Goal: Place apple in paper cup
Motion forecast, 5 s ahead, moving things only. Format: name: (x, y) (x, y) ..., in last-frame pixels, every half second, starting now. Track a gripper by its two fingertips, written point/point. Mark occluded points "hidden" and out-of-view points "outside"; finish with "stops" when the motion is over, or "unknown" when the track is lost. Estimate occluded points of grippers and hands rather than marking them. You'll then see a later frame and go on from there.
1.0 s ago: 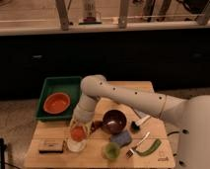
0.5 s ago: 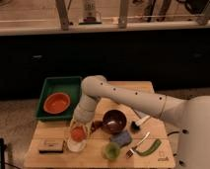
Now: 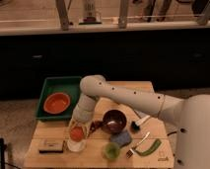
red apple: (77, 134) (74, 134) (76, 139) (77, 142) stops
robot's right gripper: (84, 140)/(66, 132) (87, 141)/(62, 131) (85, 141)/(61, 130) (86, 139)/(61, 129) (88, 136)/(64, 128) (90, 134)/(65, 126) stops

